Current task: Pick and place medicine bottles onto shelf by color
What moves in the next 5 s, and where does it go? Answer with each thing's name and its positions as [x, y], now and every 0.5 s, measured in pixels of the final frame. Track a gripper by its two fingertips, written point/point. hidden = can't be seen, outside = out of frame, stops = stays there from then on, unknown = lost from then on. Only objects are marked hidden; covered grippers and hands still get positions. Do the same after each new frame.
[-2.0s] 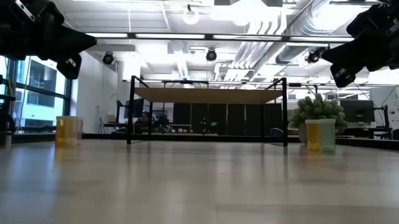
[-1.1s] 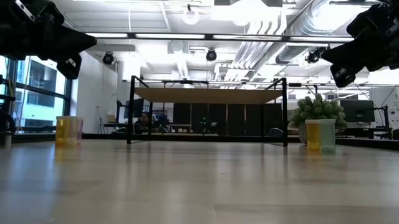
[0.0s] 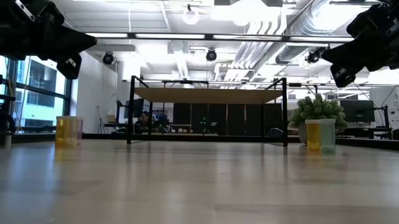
robot's left gripper: [94, 40]/[94, 40] [94, 40]/[94, 40] [94, 40]/[94, 40] [94, 40]/[94, 40] [94, 40]/[94, 40] [94, 40]/[94, 40] [94, 40]/[94, 40] [96, 27]/[96, 27] outside outside outside
robot's right gripper: [323, 58]/[323, 58] [323, 58]/[323, 58] [323, 58]/[323, 58] [323, 58]/[323, 58] [323, 58]/[323, 58] [320, 59]/[320, 59] [318, 9]/[318, 9] outside outside [288, 21]/[288, 21] [308, 70]/[317, 80]

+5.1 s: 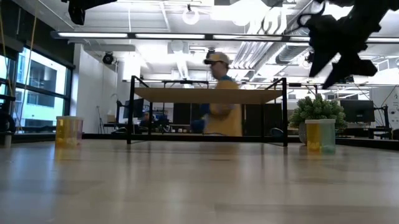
yellow medicine bottle: [327, 134] [327, 134] [327, 134] [327, 134] [327, 134] [327, 134] [327, 134] [323, 128] [302, 97] [281, 66] [268, 53]
robot's left gripper: outside [118, 1]/outside [117, 5]/outside stops
robot's right gripper: [311, 80]/[323, 91] [316, 102]/[336, 108] [319, 110]/[343, 116] [313, 121]/[336, 127] [315, 126]/[336, 131] [318, 127]/[334, 131] [319, 127]/[334, 131] [321, 126]/[333, 129] [316, 81]/[326, 85] [275, 23]/[281, 28] [260, 59]/[267, 61]

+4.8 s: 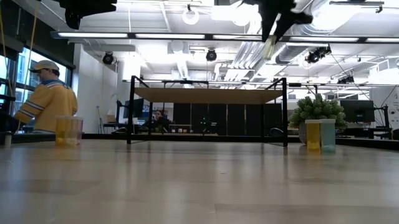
yellow medicine bottle: [269, 47] [268, 61] [267, 75] [264, 81] [263, 81] [263, 83] [262, 85] stops
robot's right gripper: [264, 45]/[271, 47] [262, 71]/[269, 72] [262, 73]/[269, 74] [258, 78]/[265, 79] [259, 78]/[266, 79] [258, 81]/[265, 82] [258, 82]/[265, 83] [257, 82]/[264, 83] [258, 83]/[265, 84] [257, 82]/[267, 84] [259, 82]/[268, 83]

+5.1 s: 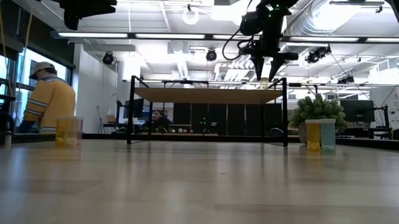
robot's left gripper: [116, 9]/[117, 3] [116, 10]/[117, 4] [116, 9]/[117, 3] [117, 6]/outside [117, 2]/outside [117, 0]/outside [117, 0]/outside outside [118, 2]/[118, 2] stops
robot's right gripper: [259, 81]/[269, 82] [259, 70]/[268, 72] [271, 29]/[277, 35] outside/[259, 6] outside/[256, 5] outside/[256, 3] outside outside outside outside outside

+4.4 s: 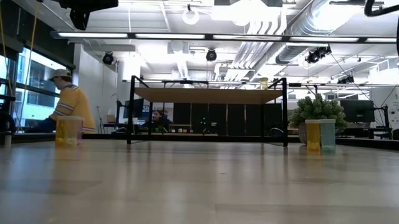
yellow medicine bottle: hidden hidden hidden hidden hidden hidden hidden hidden [257, 39] [261, 49] [280, 56]
robot's right gripper: outside outside outside outside outside outside outside outside [259, 31]/[264, 33] [258, 59]/[264, 61] [282, 51]/[288, 53]

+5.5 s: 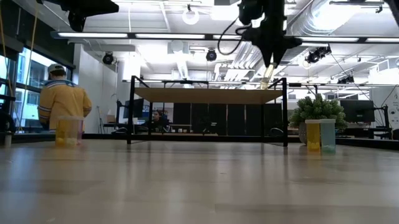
yellow medicine bottle: [268, 74] [268, 81] [267, 85] [267, 85] [267, 85] [267, 85] [267, 85] [266, 85] [259, 68] [245, 52] [227, 24]
robot's left gripper: [119, 9]/[119, 9] [119, 9]/[119, 9] [119, 9]/[119, 9] [119, 9]/[119, 9] [119, 9]/[119, 9] [119, 9]/[119, 9] [119, 9]/[119, 9] [119, 9]/[119, 9] [120, 10]/[120, 10] [138, 0]/[138, 0] [181, 5]/[181, 5]
robot's right gripper: [268, 69]/[274, 70] [269, 76]/[275, 76] [269, 80]/[275, 80] [268, 80]/[275, 80] [268, 80]/[275, 80] [269, 80]/[276, 80] [268, 79]/[275, 80] [268, 80]/[274, 81] [263, 63]/[269, 65] [252, 44]/[255, 48] [231, 10]/[233, 18]

